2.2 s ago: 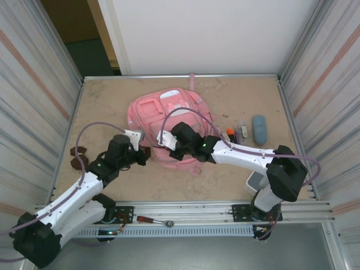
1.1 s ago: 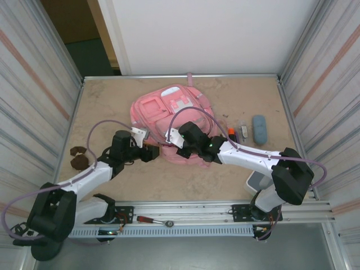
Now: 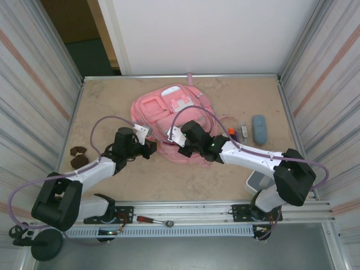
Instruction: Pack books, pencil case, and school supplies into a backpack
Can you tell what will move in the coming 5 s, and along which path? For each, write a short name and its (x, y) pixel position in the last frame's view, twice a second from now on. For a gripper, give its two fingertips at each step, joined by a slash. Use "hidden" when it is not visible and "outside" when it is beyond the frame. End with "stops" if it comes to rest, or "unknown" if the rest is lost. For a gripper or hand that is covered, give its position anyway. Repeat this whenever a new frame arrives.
robot's left gripper: (157, 142)/(157, 142) (150, 135)/(150, 135) (141, 127)/(142, 127) (148, 132)/(148, 132) (148, 134)/(149, 134) (145, 135)/(146, 135) (145, 133)/(145, 133) (134, 126)/(134, 126) (123, 127)/(130, 125) (150, 126)/(163, 133) (185, 124)/(196, 136)
robot's right gripper: (178, 140)/(178, 140) (177, 138)/(177, 138) (178, 140)/(178, 140) (168, 142)/(172, 133) (157, 139)/(162, 129) (161, 134)/(161, 134) (162, 133)/(162, 133) (165, 135)/(165, 135) (167, 137)/(167, 137) (179, 125)/(189, 119) (220, 133)/(234, 134)

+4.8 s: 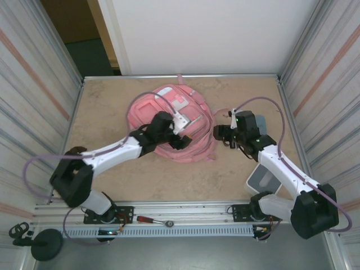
small stationery item in clear packaging: hidden hidden hidden hidden hidden (245, 131) (222, 120) (188, 120) hidden hidden hidden
robot's left gripper: (177, 124)/(189, 136) (190, 125)/(195, 131) (176, 116)/(177, 117) (174, 116)/(175, 117) (174, 117)/(175, 118) (175, 118)/(176, 119) (170, 103)/(172, 103) (174, 96)/(175, 96) (173, 95)/(174, 95) (170, 99)/(170, 99) (171, 100)/(172, 100)
robot's right gripper: (216, 129)/(230, 129) (221, 133)/(235, 134) (227, 134)/(242, 135) (242, 128)/(255, 131) (239, 130)/(250, 133) (243, 132)/(250, 134) (216, 114)/(222, 115) (173, 111)/(179, 115) (171, 115)/(175, 119) (223, 106)/(236, 111) (253, 130)/(273, 135)

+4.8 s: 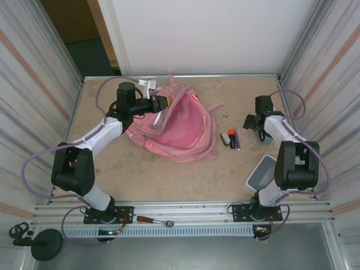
blue oblong case: (264, 129) (263, 129) (257, 127) (230, 123) (184, 124) hidden hidden hidden hidden hidden hidden
robot's left gripper: (170, 99)/(171, 99) (170, 99)/(171, 99) (170, 100)/(171, 100) (170, 100)/(170, 100) (169, 98)/(170, 97) (169, 98)/(169, 98) (168, 98)/(169, 98) (176, 111)/(179, 111) (147, 113)/(158, 115) (140, 130)/(148, 127) (166, 142)/(172, 143)
robot's right gripper: (251, 126)/(270, 132) (255, 130)/(274, 134) (256, 127)/(265, 131) (223, 119)/(231, 122) (171, 120)/(178, 124) (168, 123)/(173, 125) (163, 124)/(169, 127) (203, 120)/(214, 124) (193, 134)/(206, 134) (194, 133)/(206, 134) (195, 115)/(207, 116)

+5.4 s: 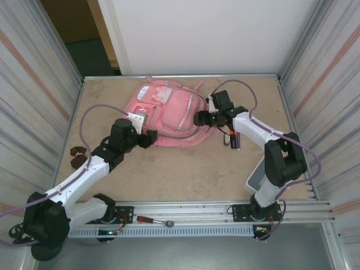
pink backpack: (170, 114) (169, 114) (168, 113) (168, 113) (166, 114) (161, 119) (160, 122) stops
robot's left gripper: (143, 126)/(155, 130) (137, 123)/(145, 134) (143, 123)/(146, 131) (144, 125)/(144, 126) (141, 130)/(142, 131) (150, 139)/(150, 140) (154, 144)/(154, 144) stops
robot's right gripper: (196, 120)/(209, 121) (190, 130)/(203, 129) (193, 137)/(206, 136) (194, 136)/(207, 136) (192, 128)/(204, 129) (194, 119)/(207, 120) (189, 134)/(202, 131) (169, 148)/(177, 143) (167, 147)/(173, 144) (170, 143)/(171, 142) (189, 136)/(190, 136)

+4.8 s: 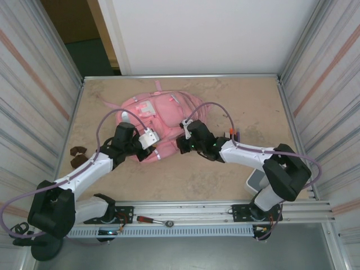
pink backpack: (161, 123) (162, 124) (159, 125) (156, 126) (154, 127) (154, 128) (152, 128) (152, 128) (152, 131) stops
robot's left gripper: (155, 143)/(155, 144) (153, 142)/(154, 145) (168, 136)/(172, 148) (168, 140)/(169, 141) (155, 136)/(158, 141) (172, 136)/(175, 148) (168, 139)/(168, 140) (156, 137)/(158, 143) (171, 133)/(176, 147) (171, 140)/(171, 141) (161, 143)/(162, 144)
robot's right gripper: (178, 140)/(179, 140) (193, 136)/(193, 136) (182, 143)/(182, 142) (183, 143)/(183, 143) (190, 136)/(190, 136) (187, 140)/(187, 139) (189, 140)/(190, 139) (190, 133)/(190, 133) (188, 137)/(188, 137) (187, 138)/(187, 138) (189, 135)/(189, 135)

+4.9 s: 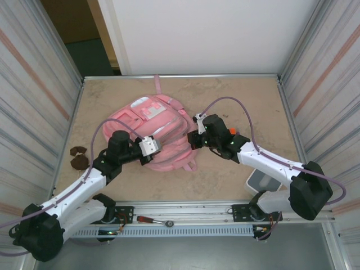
robot's left gripper: (161, 143)/(162, 144) (162, 143)/(162, 144) (157, 138)/(161, 145) (159, 126)/(169, 139) (170, 123)/(179, 133) (174, 129)/(175, 130) (165, 132)/(166, 132) (155, 120)/(162, 130) (167, 140)/(171, 150) (167, 144)/(167, 145) (158, 144)/(158, 145)

